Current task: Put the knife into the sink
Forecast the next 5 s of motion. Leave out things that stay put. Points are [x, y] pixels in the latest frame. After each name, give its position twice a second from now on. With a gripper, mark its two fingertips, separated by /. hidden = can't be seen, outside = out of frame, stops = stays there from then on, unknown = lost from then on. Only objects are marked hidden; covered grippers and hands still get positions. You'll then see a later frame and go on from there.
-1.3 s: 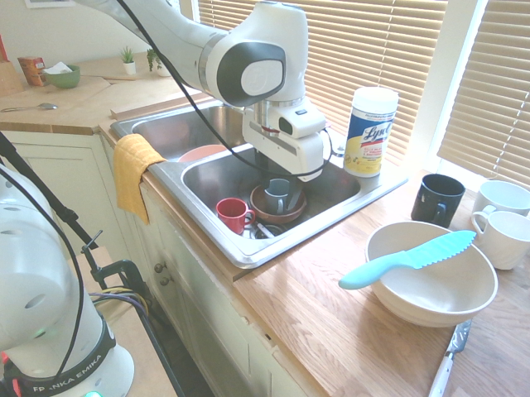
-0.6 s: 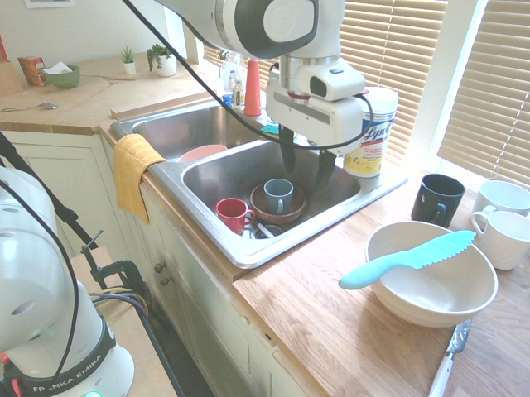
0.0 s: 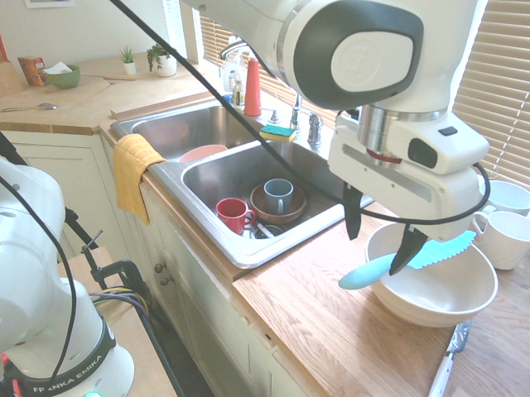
light blue plastic knife: [409, 258] [407, 259] [405, 259] [404, 258] [403, 256] [405, 241] [396, 197] [345, 151] [279, 141] [275, 173] [277, 196]
gripper: [397, 268]/[358, 236] [410, 288]/[373, 255] [419, 280]/[380, 248] [413, 277]/[382, 251] [401, 269]/[387, 257] [399, 261]/[393, 255] [403, 207]/[396, 202] [338, 147]/[332, 144] [274, 143]/[269, 142] [274, 186]/[270, 184] [282, 211]/[278, 208]

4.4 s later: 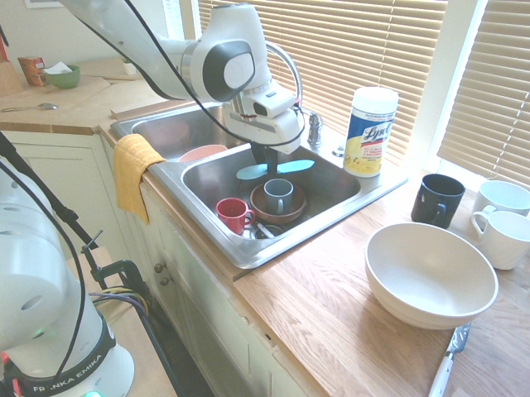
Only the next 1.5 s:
light blue plastic knife: [275, 169] [277, 192] [279, 215] [280, 230]
gripper: [274, 177]/[270, 175] [280, 207]/[276, 205] [283, 224]/[280, 222] [283, 237]/[279, 235]

